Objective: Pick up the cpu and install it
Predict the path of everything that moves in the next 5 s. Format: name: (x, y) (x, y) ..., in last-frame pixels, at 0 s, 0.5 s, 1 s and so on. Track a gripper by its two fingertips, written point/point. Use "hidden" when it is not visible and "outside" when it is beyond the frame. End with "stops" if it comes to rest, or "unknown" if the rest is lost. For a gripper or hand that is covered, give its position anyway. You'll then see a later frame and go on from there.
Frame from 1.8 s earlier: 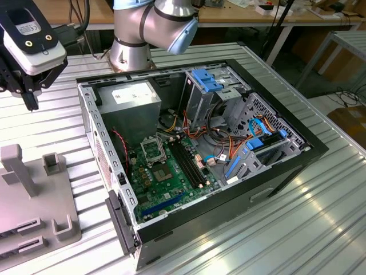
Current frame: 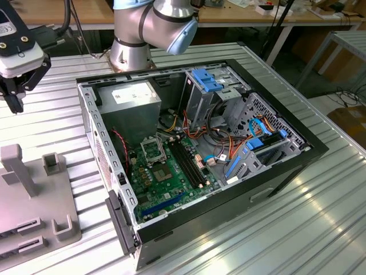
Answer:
gripper: (20, 109)/(18, 109) (11, 110)/(10, 111) (8, 111)/(6, 112) (5, 112)/(4, 112) (5, 112)/(4, 112) (3, 112)/(2, 112) outside outside outside outside outside

